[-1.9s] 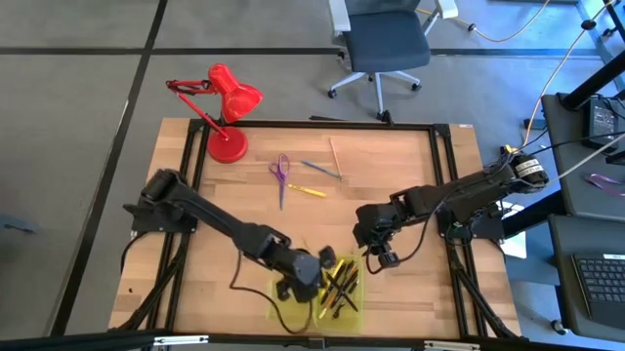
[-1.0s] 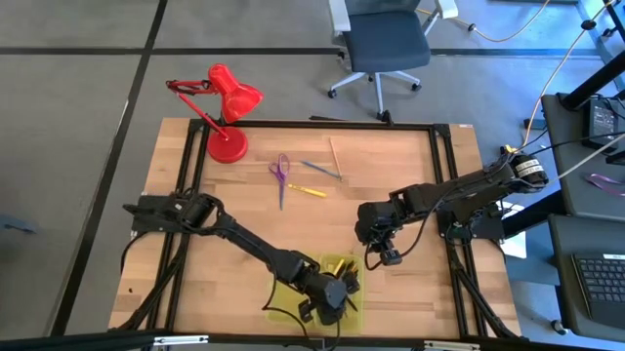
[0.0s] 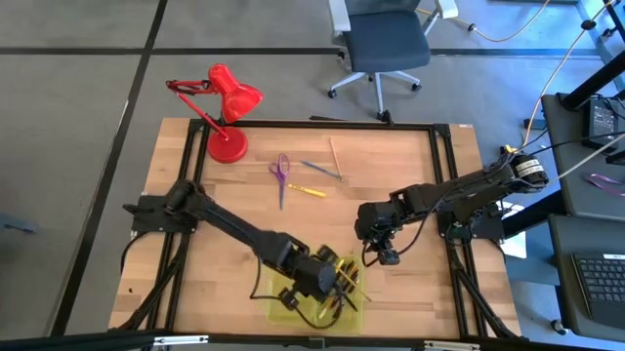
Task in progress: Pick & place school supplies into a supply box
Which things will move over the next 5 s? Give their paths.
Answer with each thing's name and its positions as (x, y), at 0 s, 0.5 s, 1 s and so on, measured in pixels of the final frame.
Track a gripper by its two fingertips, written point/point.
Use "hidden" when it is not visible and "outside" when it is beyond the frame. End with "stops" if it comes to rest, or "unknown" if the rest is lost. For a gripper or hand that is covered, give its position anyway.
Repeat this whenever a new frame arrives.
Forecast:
robot's left gripper: (323, 285)/(320, 289) (301, 269)/(300, 271) (291, 248)/(290, 251) (291, 246)/(290, 249) (290, 247)/(290, 249) (291, 246)/(290, 248) (291, 246)/(290, 248) (291, 243)/(291, 245) (292, 207)/(292, 209) (293, 198)/(293, 201) (292, 195)/(294, 206)
robot's right gripper: (367, 252)/(365, 245) (366, 272)/(363, 265) (370, 291)/(367, 284) (364, 308)/(361, 301) (357, 292)/(354, 284) (353, 295)/(350, 287) (355, 292)/(352, 285) (352, 284)/(350, 276) (338, 230)/(336, 222) (332, 213)/(331, 205) (325, 216)/(324, 209)

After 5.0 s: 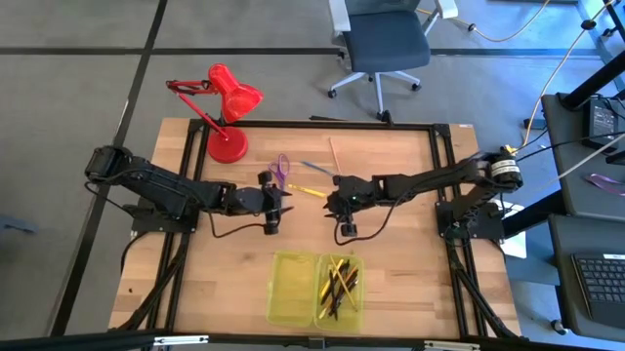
yellow pen: (307, 190) (307, 190) (307, 190) (307, 190) (307, 190) (307, 190) (319, 214) (334, 243) (341, 279) (339, 287) (343, 288)
robot's left gripper: (292, 195)/(294, 206) (292, 194)/(294, 205) (292, 194)/(294, 205) (292, 194)/(294, 205) (292, 194)/(294, 205) (292, 194)/(294, 205) (292, 194)/(294, 205) (292, 194)/(294, 205) (293, 196)/(294, 207) (293, 195)/(294, 206) (289, 178)/(292, 187)
robot's right gripper: (325, 216)/(324, 209) (320, 203)/(320, 195) (318, 196)/(318, 188) (317, 196)/(319, 185) (317, 197)/(318, 186) (319, 195)/(320, 189) (322, 195)/(323, 193) (350, 229)/(349, 226) (358, 272)/(356, 269) (355, 278)/(353, 275) (353, 279)/(348, 271)

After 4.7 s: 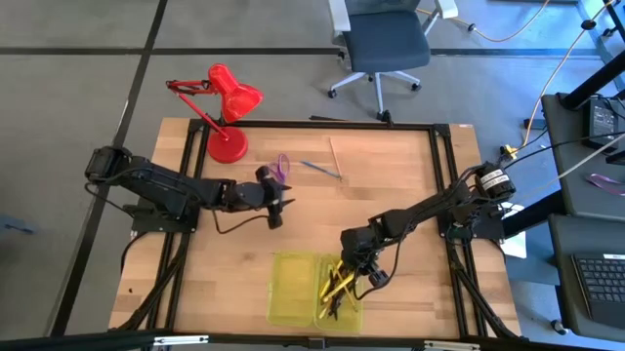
yellow pen: (339, 287) (346, 289) (354, 291) stops
robot's left gripper: (292, 189)/(295, 199) (283, 167)/(288, 176) (277, 163)/(273, 172) (282, 161)/(278, 167) (282, 153)/(279, 156) (288, 162)/(284, 166) (287, 159)/(281, 171) (287, 168)/(279, 179) (283, 162)/(274, 172) stops
robot's right gripper: (355, 278)/(352, 273) (354, 278)/(348, 269) (354, 274)/(349, 266) (349, 267)/(345, 257) (350, 266)/(345, 257) (350, 266)/(345, 257) (350, 266)/(345, 257) (350, 266)/(345, 257) (348, 264)/(344, 255) stops

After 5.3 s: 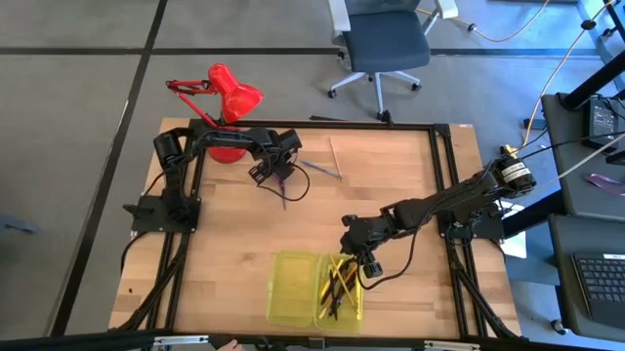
yellow pen: (358, 292) (358, 292) (358, 292) (358, 292) (358, 292) (358, 292) (359, 292) (358, 293) (352, 293) (350, 288) (347, 284)
purple scissors: (281, 180) (283, 184) (284, 189) (288, 190) (294, 188) (327, 231) (341, 278) (340, 287) (334, 296) (332, 291) (330, 285)
robot's left gripper: (283, 165)/(274, 173) (273, 180)/(267, 190) (272, 181)/(271, 192) (272, 185)/(272, 191) (278, 185)/(277, 187) (313, 218)/(312, 221) (332, 259)/(330, 261) (332, 267)/(330, 269) (328, 278)/(325, 280) (326, 272)/(323, 273) (327, 259)/(323, 262)
robot's right gripper: (345, 264)/(342, 254) (345, 264)/(342, 254) (348, 263)/(345, 254) (351, 257)/(349, 248) (364, 238)/(364, 229) (367, 221)/(367, 211) (372, 220)/(372, 211) stops

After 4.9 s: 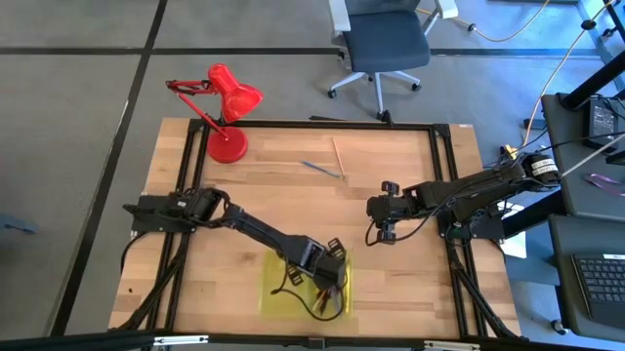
light orange pencil: (339, 159) (339, 159) (339, 159) (339, 159) (339, 159) hidden hidden hidden hidden hidden (387, 140)
robot's left gripper: (326, 262)/(322, 265) (323, 262)/(318, 264) (330, 258)/(319, 265) (322, 226)/(316, 240) (305, 185)/(307, 201) (298, 184)/(301, 198) stops
robot's right gripper: (372, 220)/(373, 211) (372, 220)/(373, 211) (372, 220)/(373, 211) (357, 212)/(360, 203) (351, 188)/(356, 181) (341, 169)/(347, 164) (337, 170)/(343, 165) (341, 171)/(346, 167) (351, 175)/(351, 174) (357, 186)/(358, 186) (364, 189)/(364, 189)

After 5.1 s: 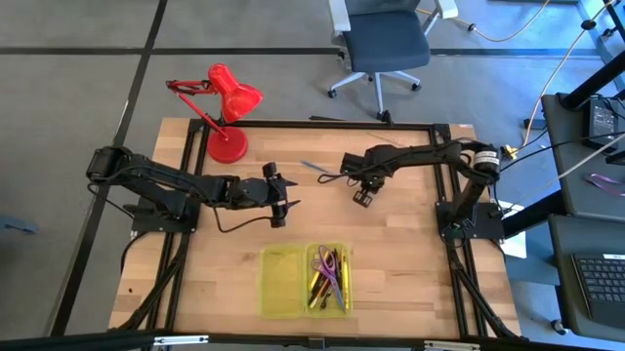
light orange pencil: (387, 140) hidden hidden hidden hidden hidden hidden (389, 137) (380, 149) (374, 158) (365, 170)
robot's right gripper: (370, 187)/(370, 187) (388, 154)/(389, 154) (387, 138)/(391, 137) (396, 126)/(407, 124) (396, 133)/(403, 129) (399, 132)/(407, 129) (398, 139)/(405, 137) (391, 148)/(393, 147) (382, 161)/(383, 160) (381, 166)/(382, 166) (370, 179)/(370, 178)

